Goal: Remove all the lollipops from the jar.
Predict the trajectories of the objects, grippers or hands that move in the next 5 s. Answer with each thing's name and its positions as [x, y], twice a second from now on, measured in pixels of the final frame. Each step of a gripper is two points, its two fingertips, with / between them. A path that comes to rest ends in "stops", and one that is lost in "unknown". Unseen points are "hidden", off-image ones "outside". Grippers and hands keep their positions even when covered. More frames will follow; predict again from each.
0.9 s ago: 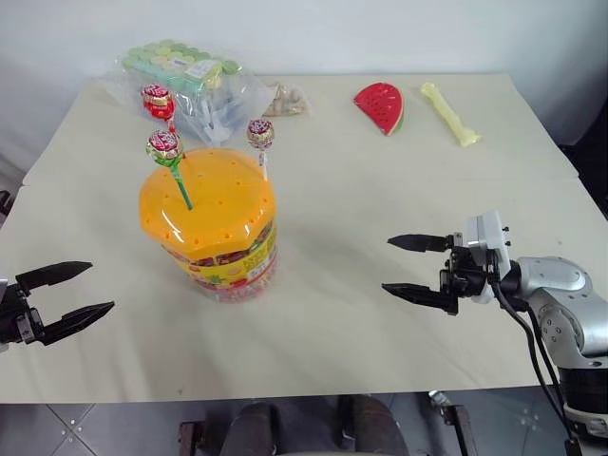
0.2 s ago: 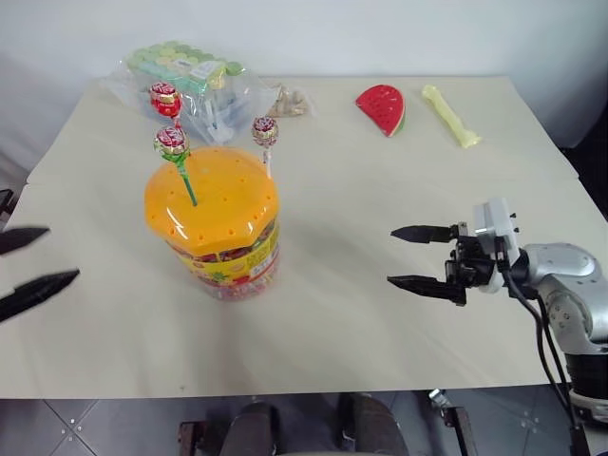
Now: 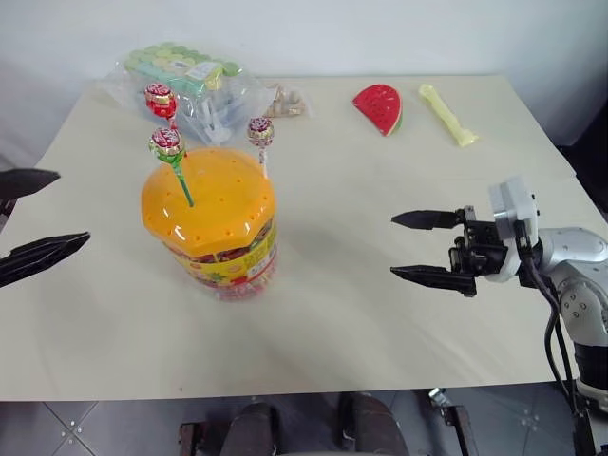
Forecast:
green lollipop: [172, 162] [172, 162] [170, 153] [167, 108] [125, 73] [31, 211] [46, 271] [64, 283] stops
red lollipop: [165, 114] [165, 114] [164, 114] [168, 111] [166, 111] [165, 106] [165, 106] [167, 104] [158, 107] [163, 108] [162, 82]
left gripper: [61, 175]/[91, 235] [171, 158]/[180, 228] [217, 160]/[216, 222] [217, 130]/[218, 156] [173, 104]/[174, 110] [57, 226]/[58, 230] [53, 279]/[56, 283] [59, 232]/[62, 237] [129, 131]/[152, 166] [174, 94]/[195, 140] [190, 86]/[196, 100]
right gripper: [390, 219]/[389, 269] [384, 204]/[383, 259] [384, 184]/[387, 250] [386, 173]/[389, 238] [383, 167]/[389, 232] [371, 177]/[381, 239] [367, 182]/[378, 245] [370, 181]/[378, 243] [380, 171]/[384, 236] [386, 166]/[387, 234] [391, 162]/[390, 231]

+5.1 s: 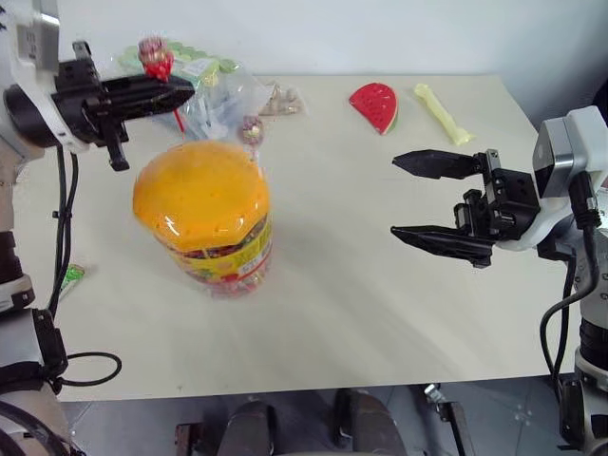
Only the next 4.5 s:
green lollipop: [67, 283] [60, 289] [64, 285] [63, 286] [58, 289] [52, 294] [47, 297] stops
red lollipop: [161, 75] [66, 68] [50, 295] [79, 317] [73, 321] [69, 325] [65, 328] stops
purple lollipop with white stick: [253, 142] [249, 139] [255, 138] [254, 139] [248, 140] [240, 141] [247, 147] [307, 176] [367, 205] [410, 233]
left gripper: [192, 85]/[195, 91] [91, 82]/[93, 86] [63, 302]/[65, 305] [86, 303]/[92, 307] [84, 263]/[90, 285] [78, 209]/[87, 258] [67, 176]/[80, 241] [60, 183]/[78, 242] [53, 190]/[76, 242] [47, 200]/[74, 244]
right gripper: [391, 161]/[390, 230] [380, 157]/[384, 224] [368, 157]/[376, 221] [365, 162]/[374, 225] [327, 155]/[330, 213] [279, 146]/[275, 197] [253, 140]/[242, 183] [309, 173]/[302, 201] [365, 206]/[361, 218] [407, 237]/[405, 239]

